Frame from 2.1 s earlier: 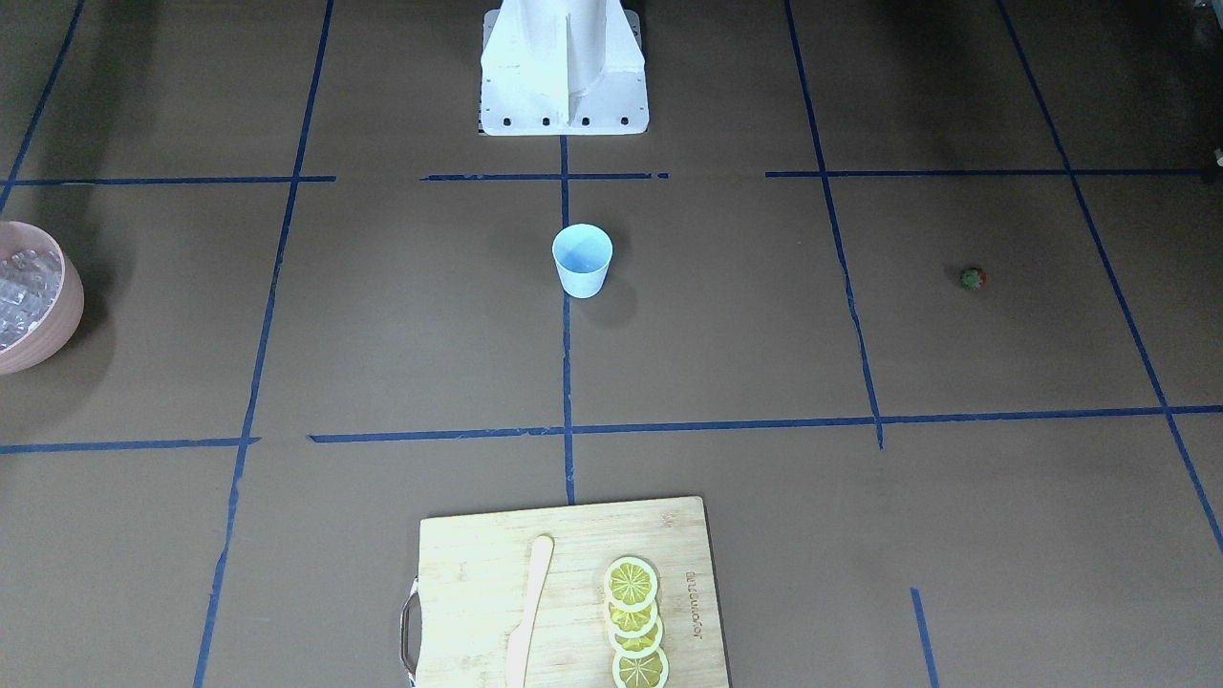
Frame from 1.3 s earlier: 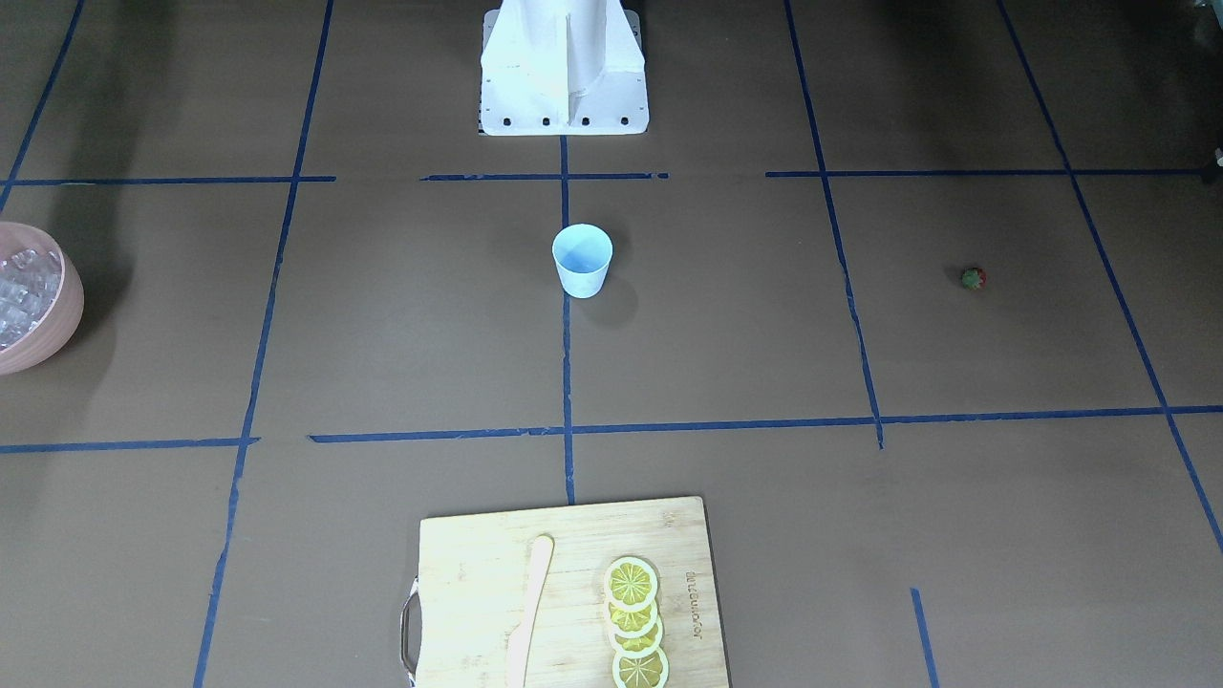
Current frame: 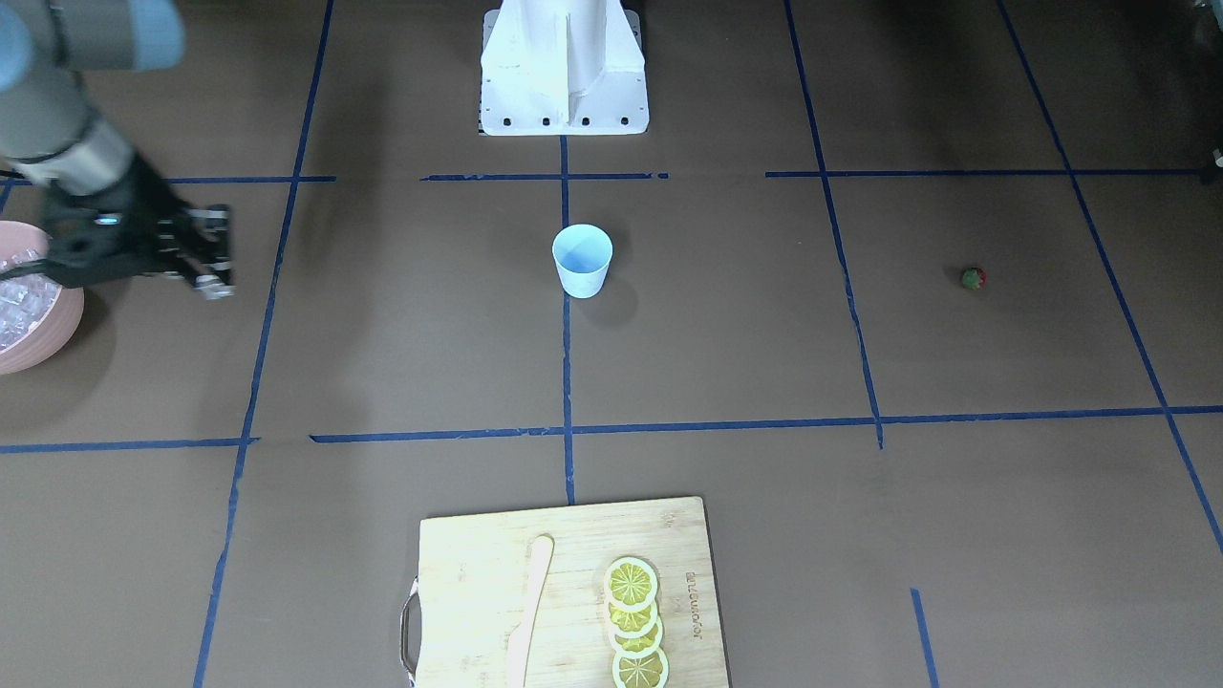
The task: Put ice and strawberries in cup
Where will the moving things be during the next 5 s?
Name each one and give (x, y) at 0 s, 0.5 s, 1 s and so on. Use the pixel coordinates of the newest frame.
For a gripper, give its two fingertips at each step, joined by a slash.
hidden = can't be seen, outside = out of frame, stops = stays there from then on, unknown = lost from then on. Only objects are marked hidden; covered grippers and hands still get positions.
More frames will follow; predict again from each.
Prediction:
clear ice cube: (214, 287) (414, 259) (554, 244) (564, 256) (575, 267) (583, 275) stops
left gripper: (199, 287)/(226, 281) (401, 260)/(428, 257) (537, 244)/(569, 243) (530, 248)/(580, 248) (523, 251)/(590, 254) (473, 258)/(550, 261) (287, 273)/(352, 271) (102, 288)/(153, 281) (0, 293)/(42, 283) (0, 286)/(39, 276) (0, 280)/(36, 268)

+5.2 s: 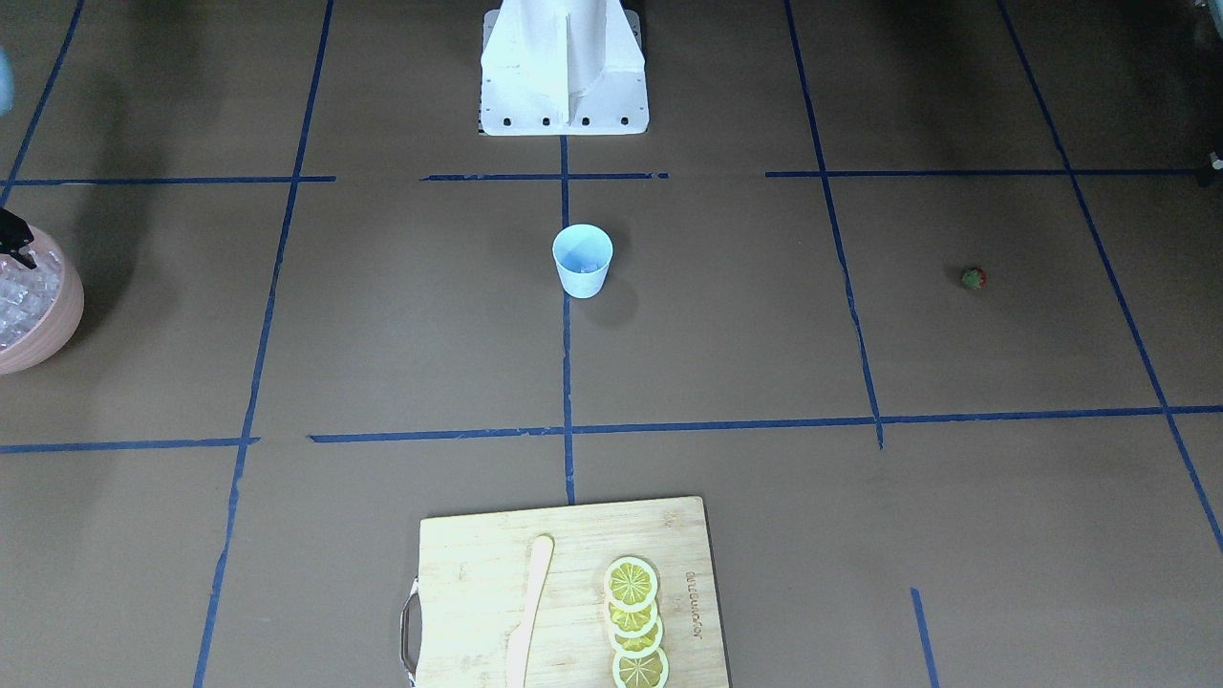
clear ice cube: hidden hidden hidden (18, 293) (38, 301) (59, 310) (171, 309) (373, 291) (459, 266) (546, 241) (570, 246)
left gripper: (0, 277)/(34, 266) (0, 282)/(30, 273) (0, 288)/(25, 281) (9, 294)/(33, 288) (28, 302)/(54, 295) (46, 309)/(75, 302) (158, 307)/(187, 300) (360, 289)/(386, 284) (448, 263)/(472, 261) (536, 237)/(557, 238) (505, 249)/(542, 250)

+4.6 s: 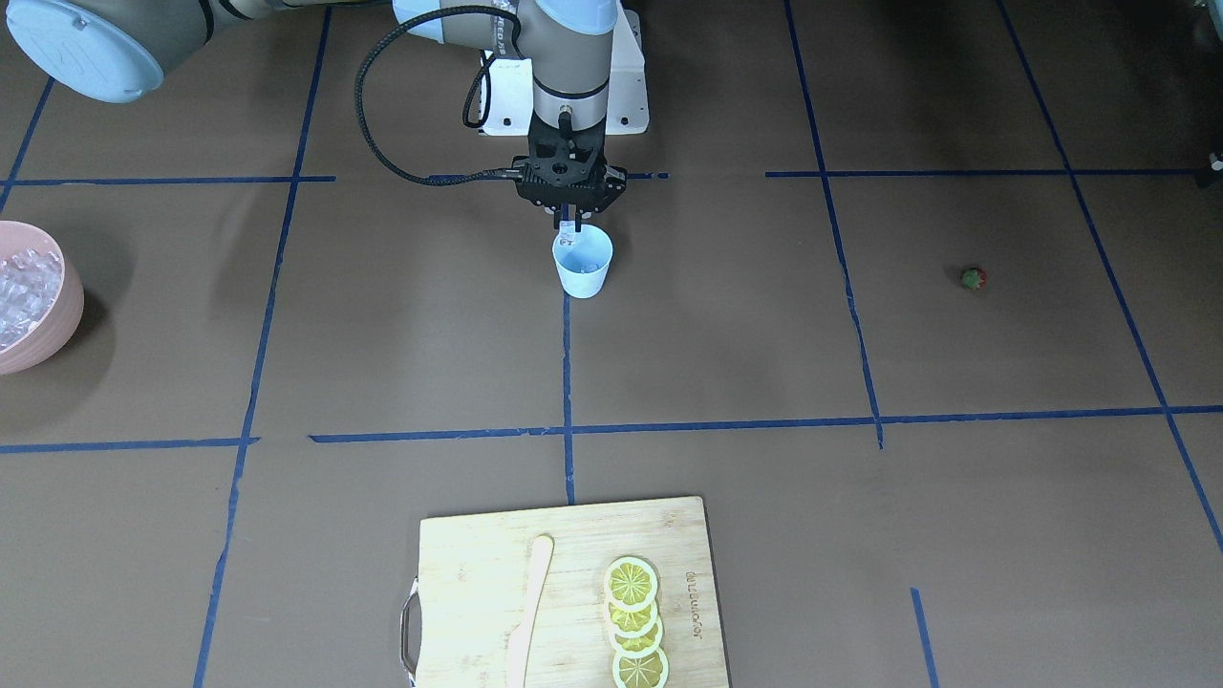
clear ice cube: (566, 235) (572, 249) (578, 262) stops
left gripper: (556, 231)/(577, 233) (489, 255)/(532, 255) (423, 278)/(486, 277) (262, 300)/(335, 297) (96, 313)/(166, 308) outside outside outside (0, 284)/(15, 272) stops

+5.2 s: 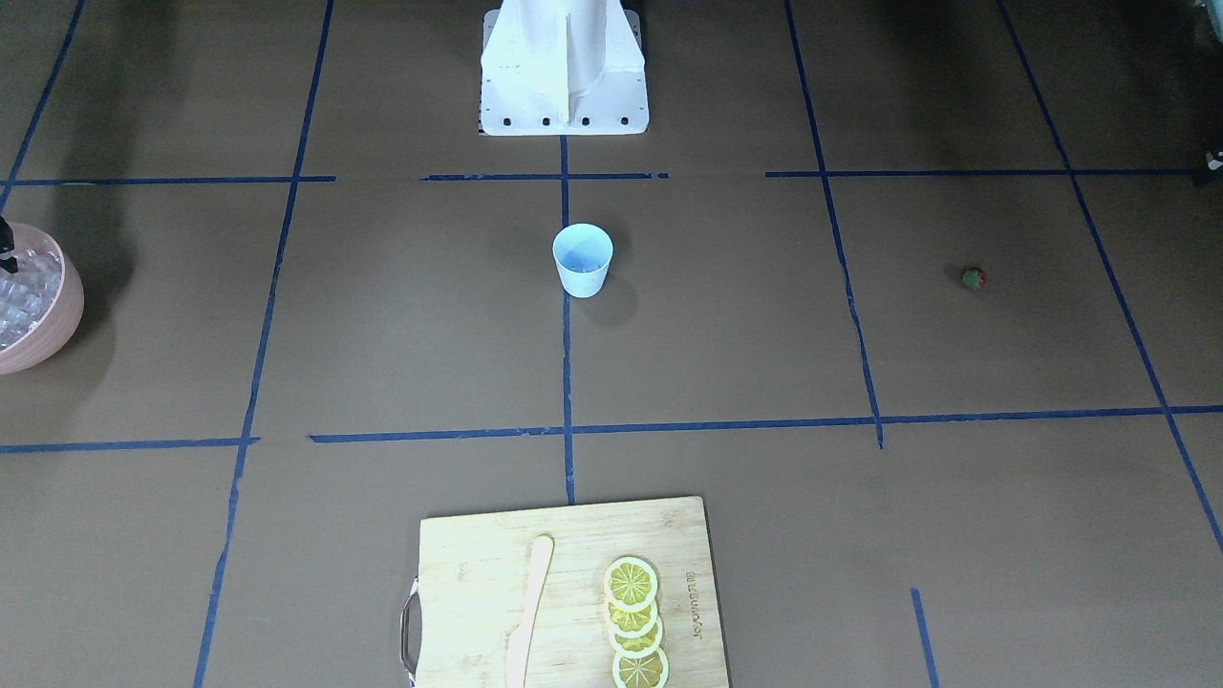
clear ice cube: hidden hidden (10, 286) (114, 304) (259, 297) (476, 248) (545, 233) (576, 237) (581, 253) stops
left gripper: (0, 277)/(15, 268) (0, 283)/(17, 273) (4, 289)/(24, 280) (101, 305)/(131, 298) (242, 298)/(277, 292) (460, 250)/(493, 243) (531, 237)/(559, 232) (555, 231)/(593, 225) (548, 230)/(608, 221) (465, 253)/(534, 245) (333, 292)/(402, 286)

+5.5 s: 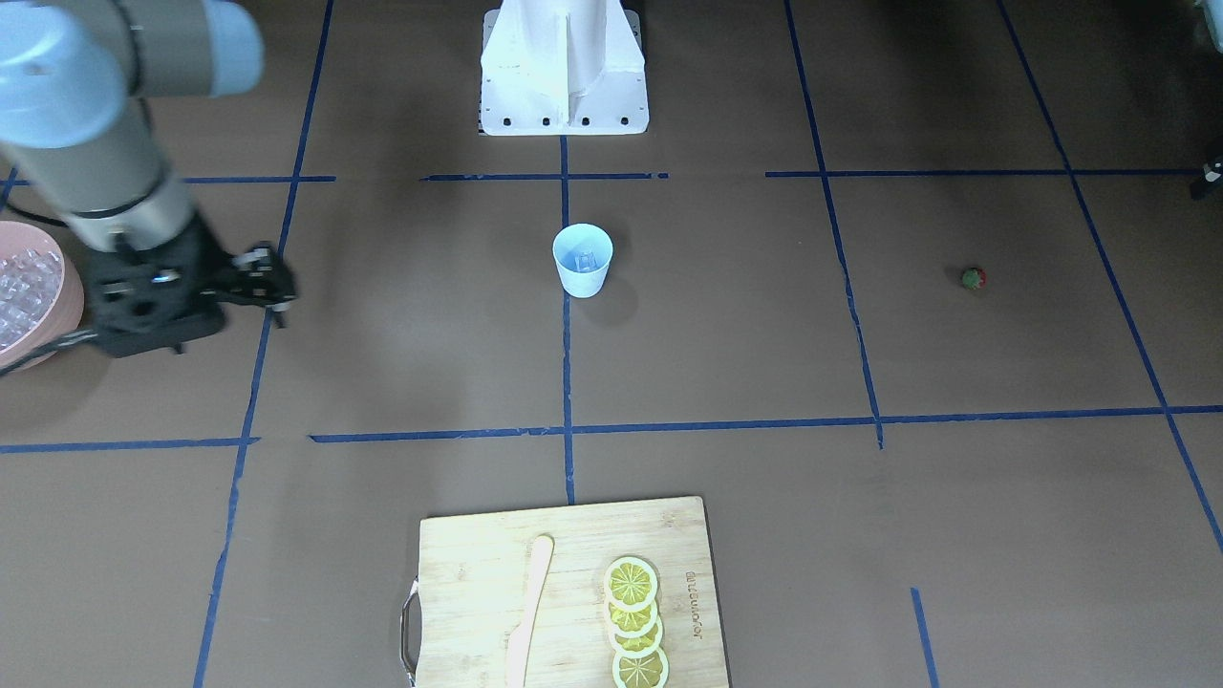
right gripper: (1194, 195)/(1221, 203) (1197, 200)/(1221, 208) (1198, 205)/(1221, 215) (1141, 224)/(1184, 234) (1084, 243)/(1147, 253) (1023, 262)/(1093, 269) (975, 274)/(1041, 278) (958, 274)/(1018, 278) (955, 270)/(1003, 273) (951, 267)/(988, 269) (948, 264)/(976, 266)

